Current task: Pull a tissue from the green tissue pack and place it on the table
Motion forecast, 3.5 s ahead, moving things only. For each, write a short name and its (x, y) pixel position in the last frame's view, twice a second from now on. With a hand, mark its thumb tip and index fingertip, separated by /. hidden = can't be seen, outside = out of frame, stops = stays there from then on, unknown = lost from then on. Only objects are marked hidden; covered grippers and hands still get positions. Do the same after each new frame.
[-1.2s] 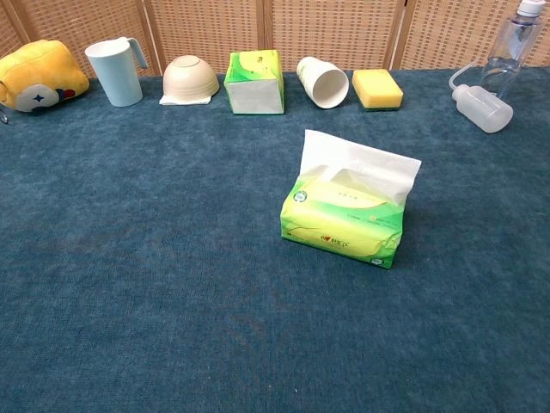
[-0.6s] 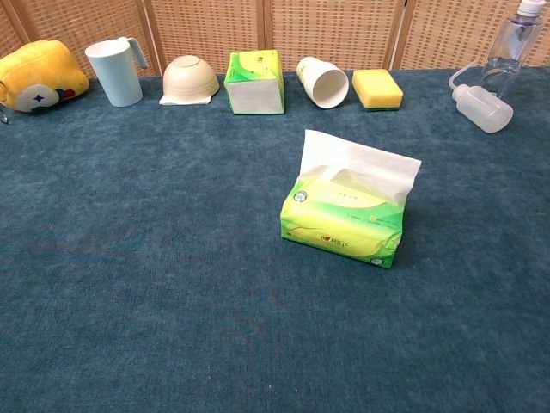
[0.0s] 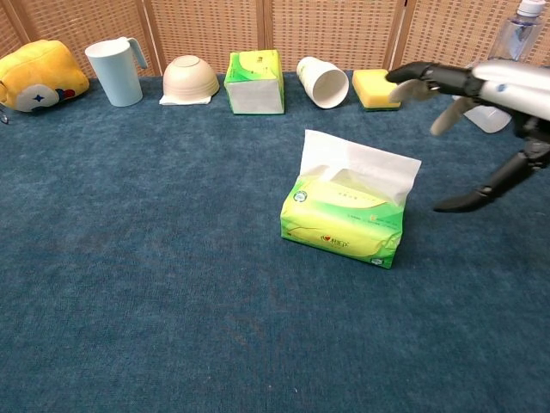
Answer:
white tissue: (358, 166) (356, 165) (349, 160) (290, 59) (189, 104) (158, 192) (178, 248) (178, 250)
five-fingered robot hand: (435, 208)/(387, 77) (368, 197)/(336, 120) (342, 147)/(335, 122) outside (116, 103)/(107, 77) (140, 138)/(119, 70) (196, 165)/(167, 42) (372, 109)/(362, 0)

